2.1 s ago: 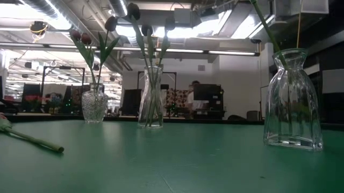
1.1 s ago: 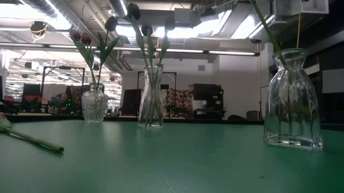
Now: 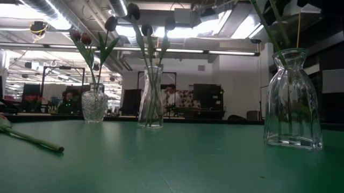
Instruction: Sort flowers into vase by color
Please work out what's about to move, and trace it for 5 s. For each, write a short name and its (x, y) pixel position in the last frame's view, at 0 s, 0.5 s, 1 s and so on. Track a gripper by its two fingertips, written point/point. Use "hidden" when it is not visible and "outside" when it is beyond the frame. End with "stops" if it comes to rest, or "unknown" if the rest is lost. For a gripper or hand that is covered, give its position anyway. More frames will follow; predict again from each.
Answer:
green-stemmed flower: (279, 21) (281, 27) (279, 35) (278, 46) (280, 51) (280, 54) (280, 54) (281, 54) (281, 54) (284, 54) (285, 54)
robot's left gripper: outside outside outside outside outside outside (205, 21)/(210, 17) outside outside outside outside
robot's right gripper: outside outside outside outside/(237, 3) outside/(253, 1) outside/(234, 4) outside outside outside outside outside

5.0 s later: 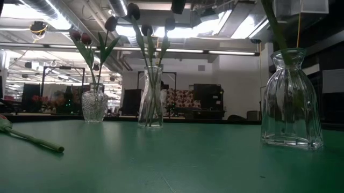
ribbed clear glass vase: (291, 101) (295, 101) (311, 102) stops
red tulip with green stem: (23, 134) (23, 134) (23, 134) (23, 134) (23, 134) (23, 134) (31, 135) (47, 125) (28, 77) (51, 32) (94, 4)
green-stemmed flower: (285, 54) (284, 55) (297, 58) stops
green-stemmed flower: (285, 55) (284, 55) (296, 57) stops
robot's left gripper: outside outside (212, 17)/(216, 11) (114, 12)/(111, 5) (54, 56)/(48, 54) (19, 117)/(9, 118) (19, 131)/(9, 133) (15, 132)/(14, 133) (46, 83)/(46, 83) (88, 25)/(88, 25) outside

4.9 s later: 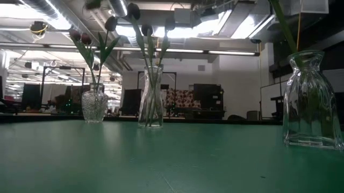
red tulip with green stem: (94, 4) hidden (148, 5) (150, 5) (159, 6) (161, 6) (161, 3) hidden hidden (159, 10) hidden
robot's left gripper: outside outside outside (133, 0)/(133, 0) outside outside outside (136, 0)/(136, 0) outside outside outside
robot's right gripper: outside outside outside outside/(159, 10) (145, 9)/(147, 25) (155, 11)/(156, 27) outside/(146, 13) outside/(142, 8) (131, 3)/(135, 21) (134, 14)/(134, 15) outside

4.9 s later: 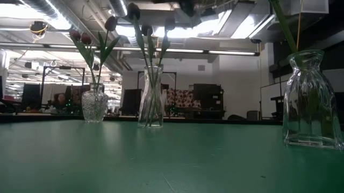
red tulip with green stem: hidden hidden hidden hidden hidden (311, 12) (310, 17) (309, 24) (302, 30) (296, 33) (293, 34)
robot's right gripper: (151, 6)/(151, 6) outside outside outside outside outside outside (265, 1)/(265, 1) (256, 12)/(256, 12) (253, 25)/(253, 25) (250, 40)/(250, 40)

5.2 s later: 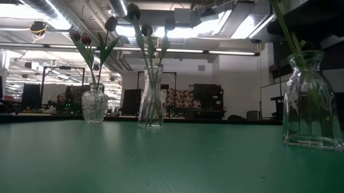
red tulip with green stem: (291, 35) (291, 40) (305, 35) (318, 29) hidden hidden hidden hidden hidden hidden hidden
robot's right gripper: (250, 43)/(250, 44) (253, 33)/(248, 45) outside/(261, 3) outside outside outside outside outside outside outside outside

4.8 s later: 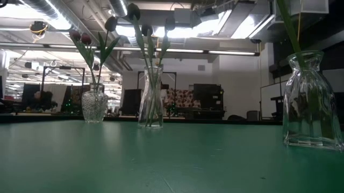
red tulip with green stem: hidden hidden (337, 31) (339, 28) (331, 25) (318, 25) (304, 24) (279, 47) (246, 84) (213, 122) (207, 129)
robot's right gripper: outside outside outside outside outside outside outside outside outside (250, 21)/(247, 29) (242, 75)/(238, 80)

